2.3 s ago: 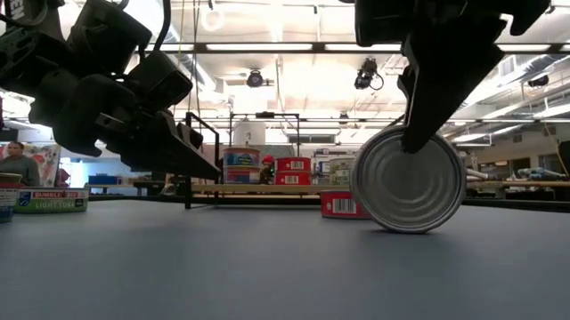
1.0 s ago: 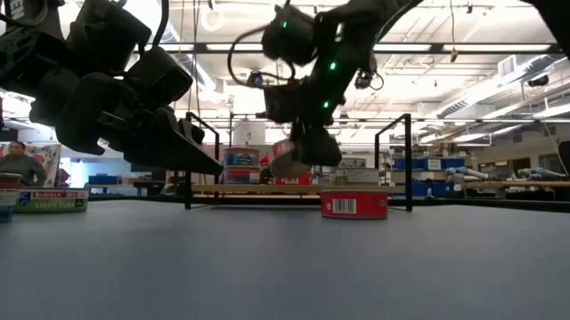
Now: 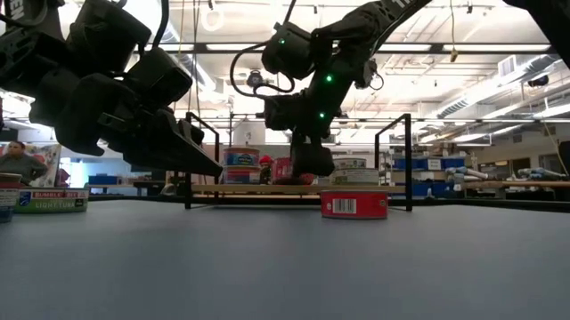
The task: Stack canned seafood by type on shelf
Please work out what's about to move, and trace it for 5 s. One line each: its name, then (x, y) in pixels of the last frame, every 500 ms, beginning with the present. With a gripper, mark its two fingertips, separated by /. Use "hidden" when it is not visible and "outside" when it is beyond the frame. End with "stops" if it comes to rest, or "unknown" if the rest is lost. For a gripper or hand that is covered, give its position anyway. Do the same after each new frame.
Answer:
blue and pink seafood can: (4, 197) (4, 197) (4, 197) (4, 197) (4, 197) (4, 197) (4, 197) (4, 197) (6, 198) (12, 198) (57, 197)
robot's left gripper: (218, 172)/(218, 171) (218, 171)/(218, 171) (216, 171)/(215, 171) (178, 134)/(177, 134) (126, 142)/(124, 142) outside outside outside outside outside (17, 182)/(17, 182)
robot's right gripper: (294, 175)/(292, 150) (282, 160)/(284, 139) (283, 135)/(286, 124) (295, 151)/(295, 150) (301, 164)/(301, 164) (292, 117)/(292, 117) (300, 98)/(300, 98) (301, 94)/(301, 94) (301, 94)/(301, 93) (301, 94)/(301, 93) (306, 82)/(306, 82)

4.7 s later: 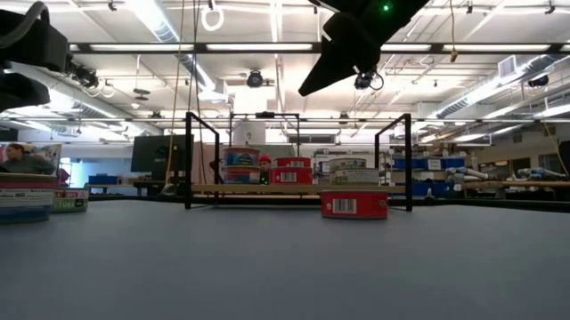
blue and pink seafood can: (16, 198) (84, 197) (114, 198) (118, 199) (126, 197) (136, 192) (146, 187) (117, 177) (119, 176) (125, 176) (136, 177)
robot's left gripper: outside (61, 178)/(61, 178) (131, 131)/(131, 131) (125, 166)/(107, 164) (123, 186)/(110, 189) (124, 181)/(123, 181) (128, 157)/(128, 157) (141, 92)/(141, 92) (151, 95)/(147, 92) (162, 100)/(139, 69) (160, 136)/(128, 114)
robot's right gripper: (301, 93)/(301, 93) (316, 64)/(316, 64) (344, 37)/(344, 37) (347, 36)/(347, 36) (347, 36)/(347, 36) (347, 36)/(347, 36) (340, 33)/(340, 33) (328, 30)/(328, 30) (317, 32)/(317, 33) stops

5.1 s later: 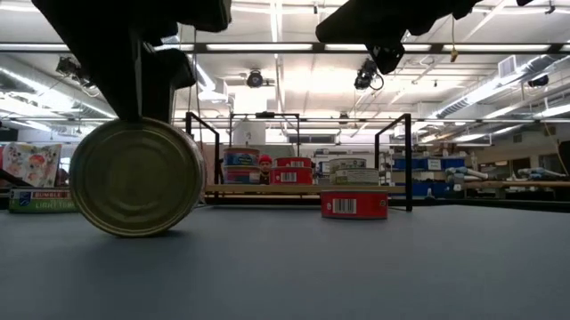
blue and pink seafood can: (138, 177) (157, 178) (167, 170) (222, 122) (234, 136) (237, 157) (238, 165) (239, 172) stops
robot's left gripper: (163, 142)/(134, 122) (172, 152)/(149, 143) (178, 149)/(158, 150) (225, 102)/(223, 117) (235, 118)/(235, 132) (239, 138)/(240, 151) (241, 152)/(242, 166) (240, 154)/(239, 173) (237, 148)/(235, 166) (208, 140)/(203, 146) (169, 144)/(168, 145)
robot's right gripper: (318, 36)/(318, 37) (319, 40)/(319, 40) (320, 41)/(320, 42) (320, 42)/(320, 42) (321, 42)/(321, 42) (328, 44)/(328, 45) (329, 44)/(329, 44) (329, 43)/(329, 43) (331, 48)/(331, 49) (342, 63)/(340, 65) (368, 93)/(368, 94)

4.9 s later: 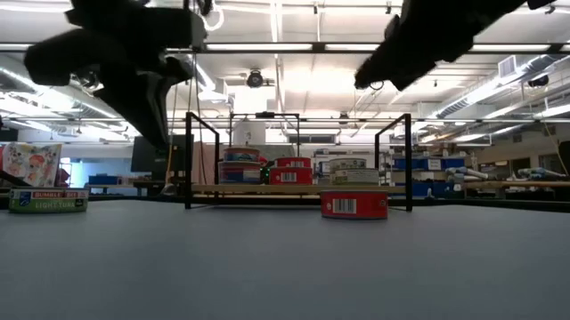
red seafood can: (354, 204) (354, 204) (354, 204) (354, 204) (351, 204) (339, 185) (320, 163) (360, 208) (360, 208) (356, 207) (349, 199)
robot's left gripper: (165, 146)/(164, 147) (193, 151)/(192, 151) (201, 143)/(201, 143) (201, 127)/(200, 127) (203, 126)/(202, 126) (203, 126)/(202, 126) (203, 126)/(202, 126) (204, 111)/(203, 111) (201, 115)/(200, 115) (201, 118)/(201, 118) (207, 120)/(207, 119)
robot's right gripper: (358, 79)/(357, 80) (385, 126)/(383, 128) (357, 172)/(353, 167) (358, 203)/(356, 197) (356, 199)/(356, 198) (343, 157)/(343, 157) (320, 112)/(320, 112) (329, 150)/(329, 151) (379, 181)/(369, 183) (391, 203)/(378, 199) (382, 197)/(381, 196)

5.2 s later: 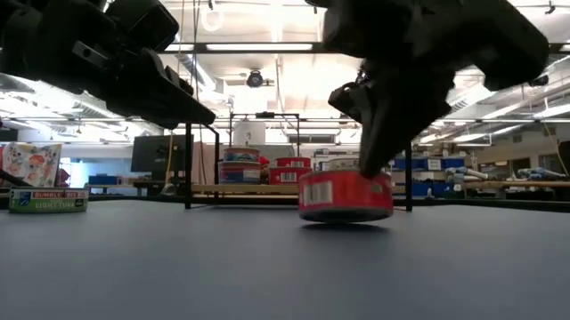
red seafood can: (346, 196) (299, 163) (309, 181) (340, 206) (339, 206) (330, 201) (307, 174) (297, 172) (298, 172) (307, 157) (317, 165)
robot's left gripper: (211, 118)/(211, 117) (215, 108)/(215, 108) (215, 108)/(215, 108) (215, 108)/(215, 108) (215, 109)/(214, 109) (213, 114)/(213, 114) (215, 112)/(214, 112) (226, 154)/(225, 154) (237, 153)/(237, 153) (240, 142)/(240, 142) (238, 144)/(238, 144)
robot's right gripper: (369, 176)/(369, 176) (307, 107)/(307, 108) (309, 139)/(309, 139) (325, 150)/(324, 152) (376, 194)/(363, 190) (359, 200)/(358, 200) (328, 138)/(328, 138) (302, 114)/(302, 114) (301, 131)/(301, 131) (304, 94)/(304, 94) (312, 104)/(312, 104)

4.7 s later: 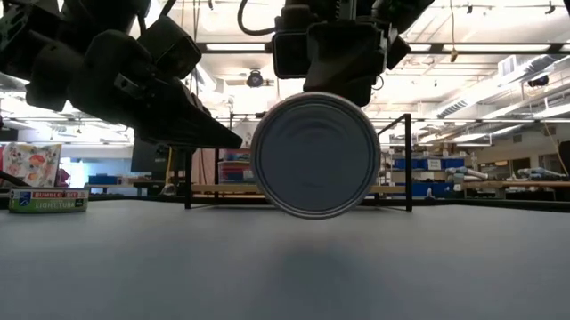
red seafood can: (315, 156) (319, 172) (308, 175) (300, 177) (304, 177) (306, 177) (310, 177) (310, 167) (291, 130) (287, 144) (288, 152)
robot's right gripper: (309, 88)/(309, 88) (314, 109)/(314, 110) (310, 115)/(310, 120) (288, 85)/(287, 124) (305, 93)/(299, 125) (308, 111)/(303, 134) (317, 135)/(309, 149) (320, 139)/(314, 145) (291, 112)/(290, 103) (284, 140)/(283, 129) (291, 152)/(288, 138)

